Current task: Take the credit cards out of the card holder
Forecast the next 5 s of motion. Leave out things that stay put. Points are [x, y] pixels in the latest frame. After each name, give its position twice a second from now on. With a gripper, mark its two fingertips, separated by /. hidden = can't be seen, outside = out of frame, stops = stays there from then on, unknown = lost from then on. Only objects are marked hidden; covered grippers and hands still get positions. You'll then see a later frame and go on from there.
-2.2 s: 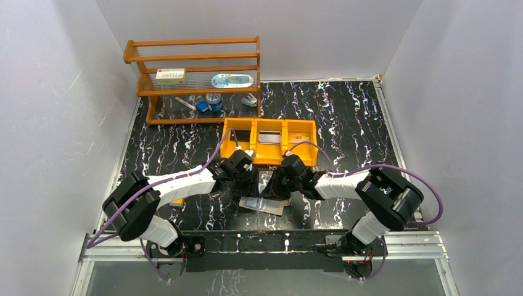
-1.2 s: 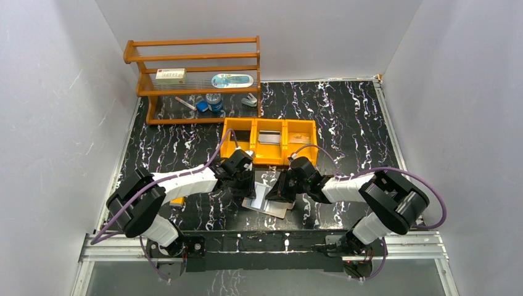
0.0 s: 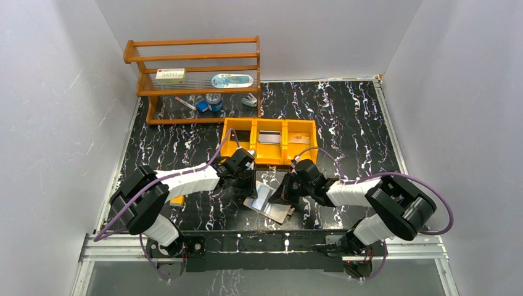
tan card holder: [269, 203] [271, 205] [272, 206] [271, 201] [267, 190] [269, 193] stops
robot's left gripper: [254, 196]/[257, 196] [256, 196]/[258, 196] [256, 197]/[258, 197] [252, 197]/[254, 197] [240, 190]/[254, 190] [261, 192]/[268, 192] [261, 194]/[266, 195] stops
robot's right gripper: [269, 200]/[269, 200] [272, 203]/[272, 203] [276, 205]/[276, 205] [277, 198]/[277, 198] [273, 190]/[273, 190] stops

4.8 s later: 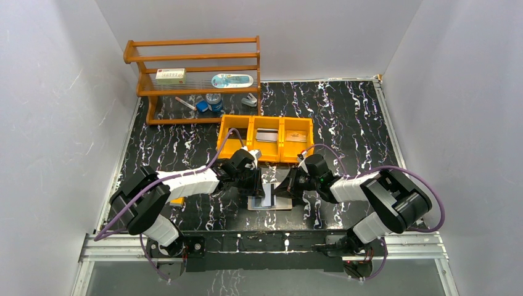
silver credit card: [267, 195] [269, 194] [274, 188] [278, 175] [273, 145] hidden hidden hidden hidden [269, 135] [270, 134]
robot's left gripper: [260, 196]/[264, 196] [260, 196]/[264, 196] [257, 196]/[264, 196] [241, 182]/[255, 183] [200, 182]/[223, 175] [191, 173]/[215, 168] [186, 173]/[211, 167] stops
robot's right gripper: [272, 192]/[272, 192] [275, 191]/[275, 191] [280, 187]/[280, 187] [283, 173]/[283, 173] [276, 138]/[276, 138] [267, 126]/[267, 126] [268, 132]/[268, 132] [269, 127]/[269, 127] [269, 133]/[269, 132] [265, 131]/[267, 125] [266, 137]/[268, 136]

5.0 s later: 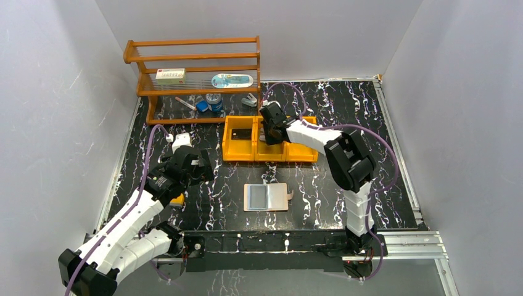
robot's left gripper: [184, 175]/[209, 170] [184, 175]/[209, 170] [184, 176]/[209, 170] [185, 176]/[210, 172] [199, 177]/[223, 174] [227, 184]/[245, 183] [232, 190]/[248, 188] [209, 182]/[228, 175] [200, 183]/[220, 175] [200, 184]/[220, 175] [208, 184]/[228, 177]
robot's right gripper: [269, 142]/[271, 142] [272, 139]/[275, 139] [269, 140]/[274, 140] [268, 148]/[278, 148] [269, 185]/[278, 185] [273, 194]/[284, 194] [269, 193]/[280, 193] [252, 194]/[266, 192] stops

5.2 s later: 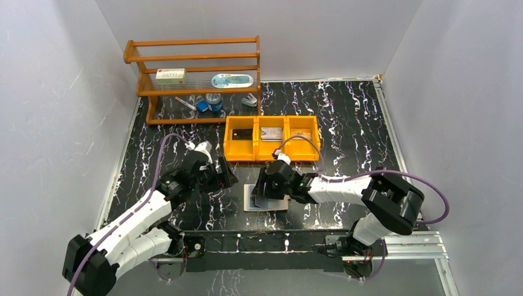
black credit card: [261, 196] [263, 197] [264, 198] [267, 198] [273, 199] stops
robot's left gripper: [219, 185]/[237, 180] [239, 193]/[246, 192] [253, 200]/[257, 199] [258, 199]/[262, 199] [266, 197]/[270, 198] [259, 196]/[267, 197] [262, 194]/[273, 195] [267, 197]/[277, 197] stops
robot's right gripper: [253, 193]/[265, 195] [255, 193]/[266, 196] [258, 193]/[268, 197] [260, 193]/[271, 198] [272, 186]/[286, 192] [279, 188]/[286, 191] [277, 193]/[284, 195] [281, 195]/[285, 197] stops

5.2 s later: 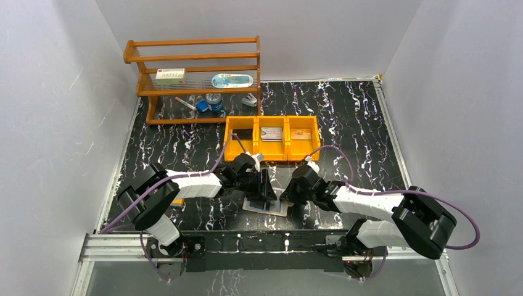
black credit card: [274, 200] [272, 200] [269, 200] [265, 199] [264, 199] [264, 199] [264, 198] [259, 190] [250, 178] stops
robot's left gripper: [268, 200]/[276, 198] [269, 200]/[273, 199] [268, 200]/[269, 199] [264, 199]/[265, 199] [263, 199]/[264, 199] [263, 199]/[264, 199] [266, 201]/[267, 201] [258, 194]/[259, 194] [247, 178]/[248, 178] [244, 186]/[244, 186] [249, 183]/[249, 183]
robot's right gripper: [281, 197]/[282, 197] [281, 197]/[282, 197] [281, 197]/[282, 197] [281, 196]/[282, 197] [272, 189]/[276, 190] [273, 197]/[277, 198] [272, 197]/[276, 198] [275, 193]/[278, 194] [268, 183]/[275, 184] [265, 184]/[273, 185] [255, 179]/[259, 179]

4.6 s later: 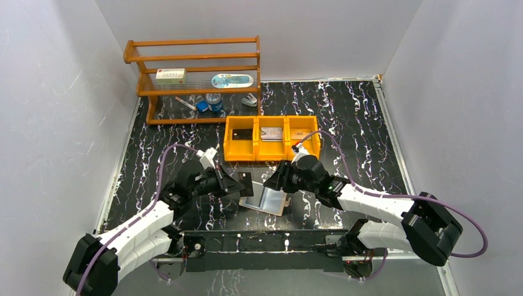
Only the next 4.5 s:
black credit card: [245, 184] [252, 181] [252, 181] [252, 179] [255, 164] hidden hidden hidden hidden hidden
robot's left gripper: [244, 186]/[244, 186] [249, 183]/[249, 183] [251, 183]/[251, 183] [243, 184]/[251, 180] [196, 168]/[218, 160] [177, 171]/[202, 163] [177, 171]/[202, 164] [170, 170]/[196, 161] [167, 171]/[191, 161] [166, 171]/[191, 161]
robot's right gripper: [264, 183]/[272, 184] [255, 178]/[259, 179] [255, 180]/[255, 180] [255, 180]/[255, 180] [258, 163]/[258, 163] [252, 140]/[252, 140] [244, 136]/[244, 136] [242, 129]/[242, 129] [243, 130]/[243, 130] [245, 134]/[245, 133]

